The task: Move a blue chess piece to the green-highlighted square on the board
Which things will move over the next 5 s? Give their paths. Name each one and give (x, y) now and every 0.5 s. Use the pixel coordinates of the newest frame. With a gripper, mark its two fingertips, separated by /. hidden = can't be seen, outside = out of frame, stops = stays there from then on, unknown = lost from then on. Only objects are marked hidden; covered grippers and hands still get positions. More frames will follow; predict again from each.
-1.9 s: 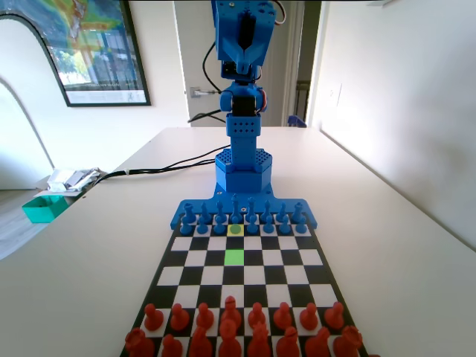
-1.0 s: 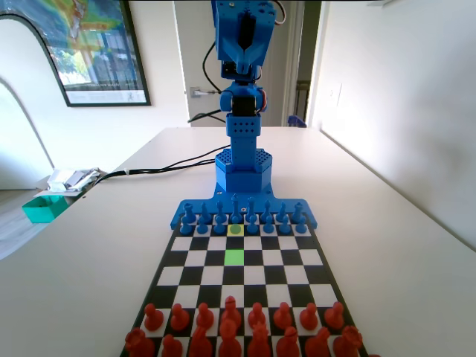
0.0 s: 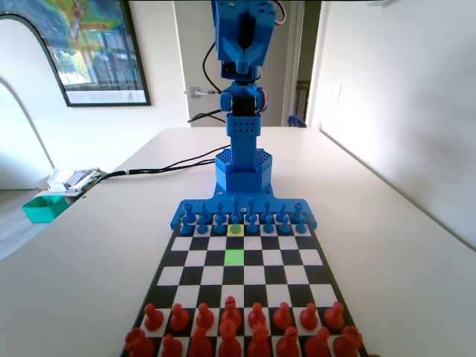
gripper: (236, 89)/(236, 89) (246, 68)/(246, 68) (241, 98)/(241, 98) (214, 187)/(214, 187) (228, 215)/(231, 213) (230, 227)/(234, 224) (230, 231)/(233, 229) (230, 236)/(233, 233) (234, 236)/(238, 232) (234, 240)/(238, 237) (233, 239)/(234, 238)

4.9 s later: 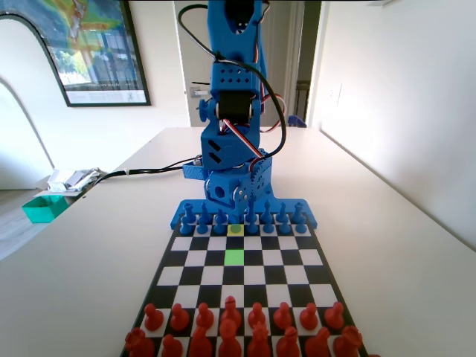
blue pawn: (235, 225) (235, 222) (235, 234) (234, 244) (232, 251) stops
gripper: (233, 239)/(235, 238) (233, 237)/(234, 236) (232, 246)/(234, 245) (231, 262)/(233, 261) (230, 269)/(231, 267) (230, 268)/(233, 266) (231, 265)/(239, 260) (238, 239)/(238, 239) (233, 155)/(233, 155) (230, 106)/(230, 106) (239, 108)/(239, 108)

